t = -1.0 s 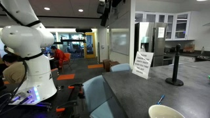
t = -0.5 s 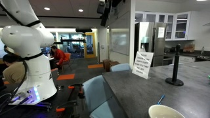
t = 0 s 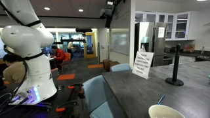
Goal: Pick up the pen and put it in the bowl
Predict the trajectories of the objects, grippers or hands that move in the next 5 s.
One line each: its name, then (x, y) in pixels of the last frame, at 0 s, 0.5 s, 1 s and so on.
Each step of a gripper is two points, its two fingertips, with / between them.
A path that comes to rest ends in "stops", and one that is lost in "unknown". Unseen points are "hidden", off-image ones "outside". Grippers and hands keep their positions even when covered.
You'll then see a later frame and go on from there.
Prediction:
blue pen: (161, 100) (161, 100) (161, 100) (161, 100) (161, 100) (161, 100) (161, 100) (161, 100) (161, 100) (161, 100) (165, 98)
gripper: (110, 17)/(108, 28) (147, 41)/(132, 45) (161, 61)/(142, 61) (161, 71)/(143, 69) (161, 72)/(143, 69) (160, 83)/(144, 79) (168, 92)/(151, 88) (172, 95)/(155, 91) (170, 97)/(159, 94) (165, 98)/(161, 97) (166, 97)/(164, 96)

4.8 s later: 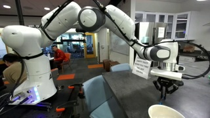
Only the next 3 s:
blue pen: (162, 100) (169, 95) (177, 98) (176, 102) (172, 106) (169, 108) (169, 110)
gripper: (165, 98)/(162, 97) (171, 93)/(169, 93) (182, 95)/(179, 94) (180, 99)/(177, 98) (175, 103)/(172, 101) (174, 105)/(171, 103) (177, 105)/(165, 99)

